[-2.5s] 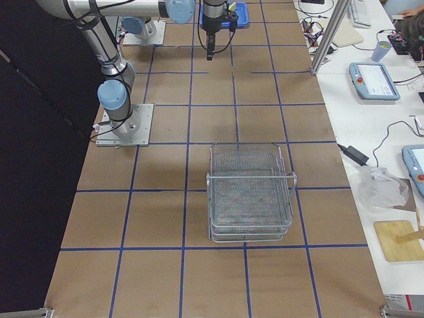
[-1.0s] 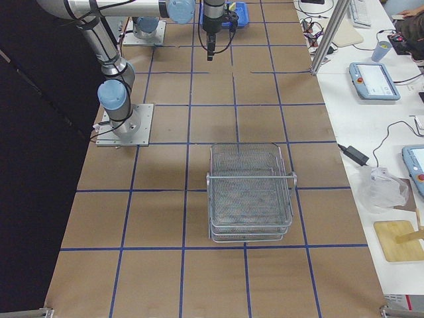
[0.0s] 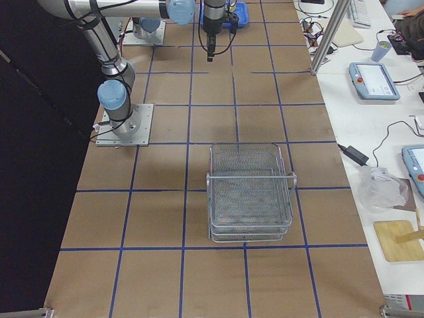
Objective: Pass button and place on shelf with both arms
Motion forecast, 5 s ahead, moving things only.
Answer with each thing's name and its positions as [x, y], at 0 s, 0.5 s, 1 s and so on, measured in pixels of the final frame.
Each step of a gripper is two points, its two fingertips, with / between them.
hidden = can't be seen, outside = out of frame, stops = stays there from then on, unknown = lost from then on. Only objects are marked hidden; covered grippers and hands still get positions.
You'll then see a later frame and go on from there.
robot's left gripper: [223, 12]/[219, 18] [222, 15]/[219, 21] [222, 16]/[220, 19] [229, 12]/[227, 15] [240, 17]/[235, 19] [242, 24]/[236, 25] [239, 29]/[232, 29] [233, 36]/[226, 35] stops
robot's right gripper: [209, 48]/[210, 62] [208, 49]/[218, 62] [217, 50]/[232, 61] [222, 52]/[238, 61] [223, 53]/[239, 61] [227, 54]/[245, 61] [229, 54]/[247, 59] [228, 49]/[247, 53] [226, 43]/[245, 48] [224, 39]/[243, 44] [222, 36]/[240, 41]

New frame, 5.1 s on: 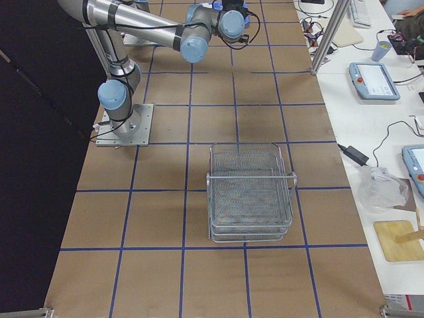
red push button: hidden hidden hidden hidden hidden hidden hidden [252, 93] [249, 104] [245, 122] [243, 137]
robot's left gripper: [235, 37]/[227, 37] [234, 36]/[226, 36] [234, 36]/[226, 36] [234, 36]/[226, 36] [234, 35]/[226, 35] [242, 28]/[225, 30] [248, 8]/[231, 13] outside outside outside/[217, 2] outside
robot's right gripper: [222, 36]/[240, 41] [223, 36]/[241, 41] [223, 36]/[240, 41] [225, 37]/[236, 40] [227, 38]/[235, 40] [227, 38]/[235, 41] [234, 52]/[241, 55] [247, 83]/[255, 86] [244, 109]/[252, 113] [239, 126]/[246, 132] [241, 141]/[248, 147]

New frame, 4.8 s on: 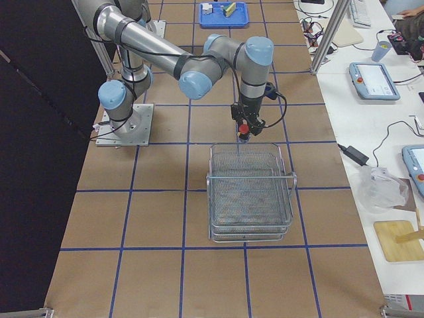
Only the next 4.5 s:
red push button: [243, 133] [244, 143] [243, 148] [241, 150] stops
robot's right gripper: [241, 136]/[247, 142] [241, 145]/[247, 150] [239, 150]/[245, 156] [236, 148]/[246, 159] [231, 139]/[246, 155] [222, 107]/[233, 124] [221, 69]/[225, 85] [218, 47]/[218, 60] [213, 45]/[214, 58] [213, 48]/[212, 61]

